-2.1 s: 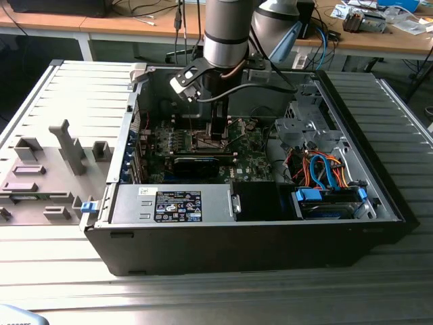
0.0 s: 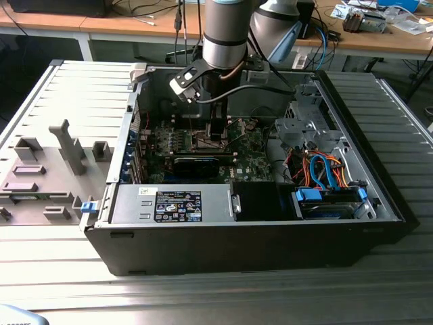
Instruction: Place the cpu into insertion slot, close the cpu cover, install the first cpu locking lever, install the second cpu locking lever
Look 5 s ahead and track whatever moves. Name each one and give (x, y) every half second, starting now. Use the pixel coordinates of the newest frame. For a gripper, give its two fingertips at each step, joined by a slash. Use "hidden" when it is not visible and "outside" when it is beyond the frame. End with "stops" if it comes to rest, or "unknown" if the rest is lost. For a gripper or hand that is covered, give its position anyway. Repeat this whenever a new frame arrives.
square cpu chip: (216, 131) (215, 132) (213, 133) (211, 134) (209, 136) (208, 137) stops
gripper: (216, 140)/(217, 127) (216, 139)/(215, 126) (213, 140)/(213, 127) (211, 141)/(210, 128) (209, 144)/(209, 131) (208, 146)/(208, 133) stops

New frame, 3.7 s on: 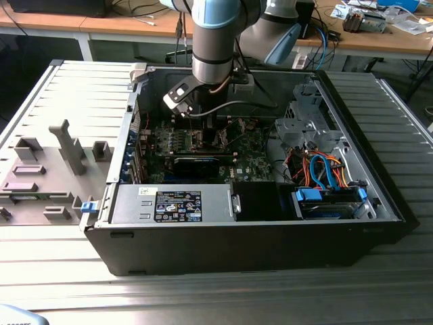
gripper: (208, 147)/(208, 134) (208, 147)/(208, 135) (208, 147)/(208, 134) (208, 148)/(207, 133) (208, 146)/(208, 131) (208, 143)/(208, 128) (208, 141)/(208, 131) (208, 138)/(208, 135) (208, 133)/(208, 133) (208, 129)/(208, 128) (209, 124)/(209, 124)

